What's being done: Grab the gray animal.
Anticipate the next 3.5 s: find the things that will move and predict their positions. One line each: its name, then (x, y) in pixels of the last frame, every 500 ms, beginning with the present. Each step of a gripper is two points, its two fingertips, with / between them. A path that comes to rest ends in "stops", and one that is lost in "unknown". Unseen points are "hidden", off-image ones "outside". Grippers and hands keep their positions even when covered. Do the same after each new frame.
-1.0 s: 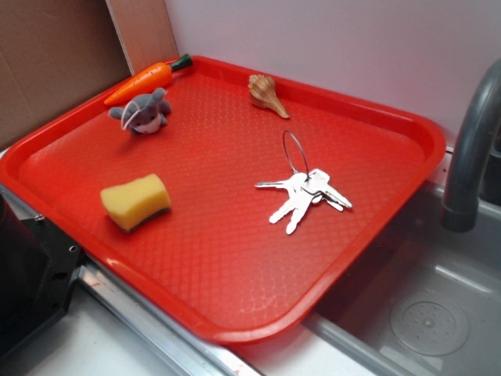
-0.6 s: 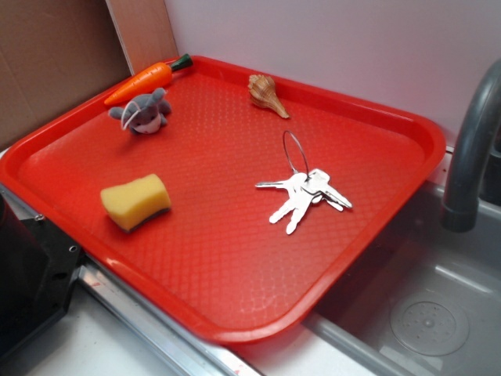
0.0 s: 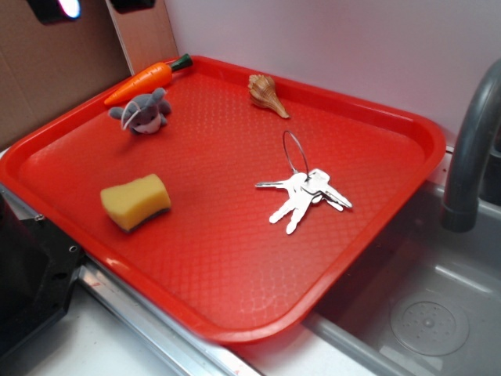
gray plush animal: (143, 112) (143, 112) (144, 112) (148, 115) (153, 117) (105, 64) (52, 2) hidden
robot's right gripper: (77, 17)/(136, 6) (91, 53)/(145, 35) (100, 109)/(151, 95) (134, 126)/(175, 114) (140, 125)/(177, 116) (110, 66)/(152, 60) outside outside

